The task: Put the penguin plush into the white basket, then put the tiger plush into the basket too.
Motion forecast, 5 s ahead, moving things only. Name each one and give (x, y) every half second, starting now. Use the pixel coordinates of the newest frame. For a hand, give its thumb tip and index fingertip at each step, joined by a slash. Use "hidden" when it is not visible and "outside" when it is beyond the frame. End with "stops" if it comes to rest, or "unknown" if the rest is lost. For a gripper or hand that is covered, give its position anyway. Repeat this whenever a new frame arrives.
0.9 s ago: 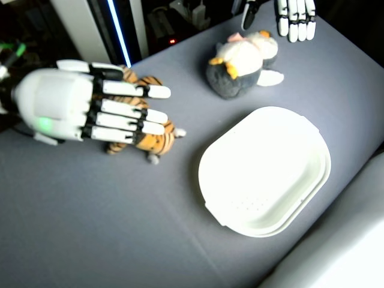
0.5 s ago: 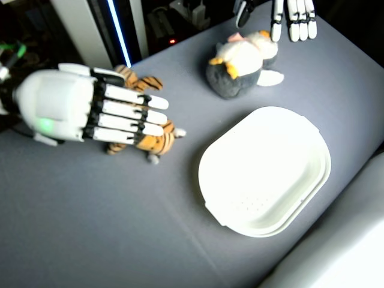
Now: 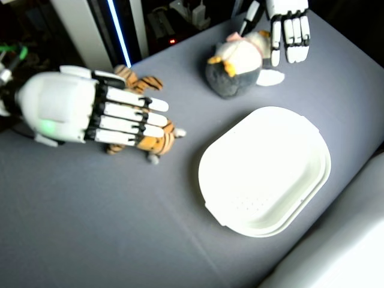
gray and white penguin plush: (241, 64) (248, 53) (274, 41) (311, 85) (309, 123) (305, 128) stops
orange striped tiger plush: (136, 114) (136, 114) (136, 114) (136, 114) (136, 114) (136, 114) (136, 114) (138, 121) (142, 130) (196, 142) (243, 166)
left robot hand: (125, 83)/(168, 107) (125, 83)/(168, 107) (125, 83)/(167, 108) (125, 89)/(166, 112) (124, 90)/(166, 111) (120, 68)/(161, 63) (113, 83)/(151, 78) (116, 94)/(151, 94) (122, 103)/(154, 106) (181, 112)/(213, 113) (240, 126)/(277, 124)
right robot hand: (242, 35)/(275, 65) (253, 28)/(279, 52) (281, 14)/(308, 35) (311, 43)/(351, 71) (292, 72)/(348, 90) (269, 47)/(316, 45) (265, 34)/(306, 21) (264, 33)/(305, 20) (262, 33)/(304, 23) (258, 33)/(300, 25) (256, 36)/(297, 30)

